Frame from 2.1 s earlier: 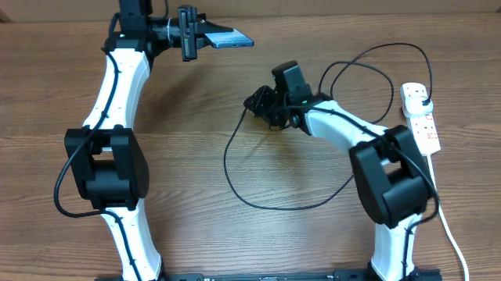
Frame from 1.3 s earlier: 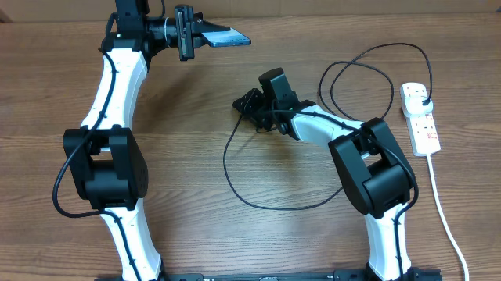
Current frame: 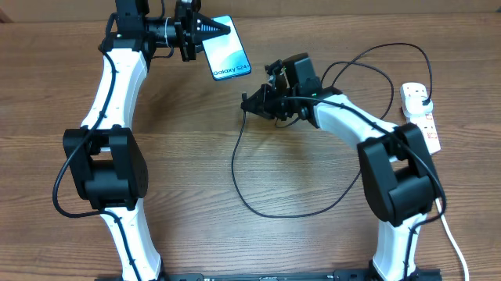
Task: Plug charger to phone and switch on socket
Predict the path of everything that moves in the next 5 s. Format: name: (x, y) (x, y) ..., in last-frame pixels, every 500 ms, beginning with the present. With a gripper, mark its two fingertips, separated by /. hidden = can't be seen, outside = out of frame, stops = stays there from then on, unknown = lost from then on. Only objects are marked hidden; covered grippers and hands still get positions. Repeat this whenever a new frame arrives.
blue Galaxy smartphone: (225, 48) (225, 50) (225, 63) (241, 80) (248, 85) (250, 86) stops
black charger cable plug: (244, 100) (257, 102) (271, 124) (262, 135) (259, 134) (259, 129) stops
robot's left gripper: (229, 31)/(229, 31) (229, 32)/(229, 32) (230, 46)/(230, 46) (242, 61)/(242, 61) (256, 67)/(256, 67) stops
robot's right gripper: (244, 105)/(244, 105) (259, 111)/(259, 111) (272, 136)/(272, 136) (266, 153)/(267, 153) (261, 148)/(261, 148) (261, 143)/(261, 143) stops

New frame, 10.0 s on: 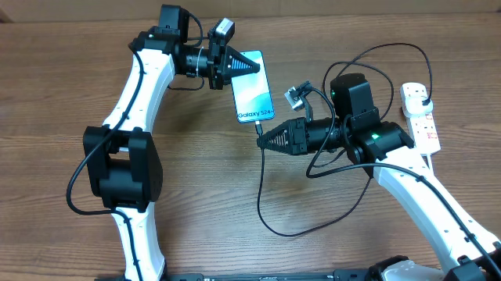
robot's right gripper: (260, 142)/(260, 142) (260, 142)/(260, 142) (260, 142)/(260, 142) (260, 142)/(260, 142) (260, 141)/(260, 141) (259, 140)/(259, 140) (263, 138)/(263, 138) (263, 136)/(263, 136) (263, 136)/(263, 136) (262, 135)/(262, 135) (267, 128)/(270, 129)

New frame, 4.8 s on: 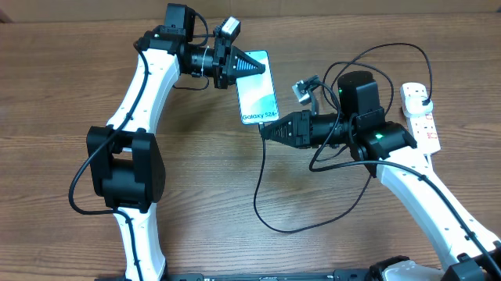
blue Galaxy smartphone: (257, 87) (250, 86) (240, 101) (223, 113) (221, 125) (221, 127) (225, 143) (225, 142) (226, 148) stops
black charger cable plug: (261, 127) (257, 126) (247, 137) (230, 148) (225, 159) (225, 162) (229, 176) (229, 175) (230, 181) stops
robot's left gripper: (264, 69)/(264, 69) (256, 68)/(256, 68) (242, 87)/(242, 87) (225, 100)/(225, 100) (224, 112)/(224, 112) (224, 115)/(225, 115) (228, 130)/(228, 129) (229, 129)/(230, 129) (229, 135)/(229, 135) stops
robot's right gripper: (264, 132)/(265, 133) (267, 127)/(271, 128) (268, 130)/(274, 131) (271, 134)/(278, 136) stops

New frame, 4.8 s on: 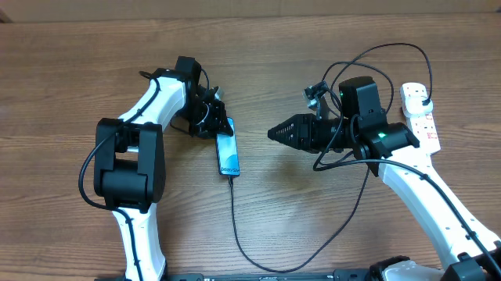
robot's left gripper: (227, 136)/(232, 134) (224, 137)/(231, 134) (222, 137)/(230, 134) (217, 138)/(228, 134) (215, 138)/(230, 133) (214, 137)/(224, 134) (208, 85)/(220, 83) (179, 66)/(217, 62) (173, 67)/(217, 63) stops
robot's right gripper: (271, 134)/(280, 136) (271, 134)/(280, 137) (271, 135)/(280, 137) (271, 135)/(281, 137) (271, 136)/(281, 138) (272, 137)/(283, 140) (287, 142)/(297, 144) (332, 137)/(332, 137) (408, 112)/(408, 112) (455, 111)/(455, 111) (448, 109)/(448, 109)

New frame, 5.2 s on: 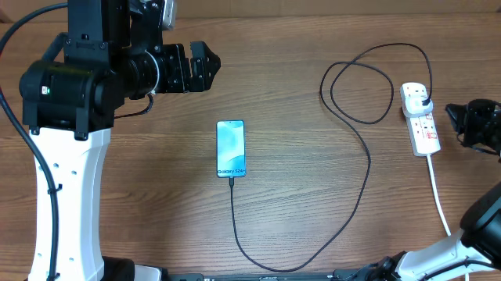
robot's right gripper: (449, 108)/(449, 108) (439, 115)/(439, 115) (434, 115)/(434, 115) (430, 114)/(430, 114) (430, 115)/(430, 115) (429, 116)/(429, 116) (429, 117)/(429, 117) (426, 117)/(426, 117) (465, 115)/(465, 115) (491, 57)/(491, 57) (421, 60)/(421, 60)

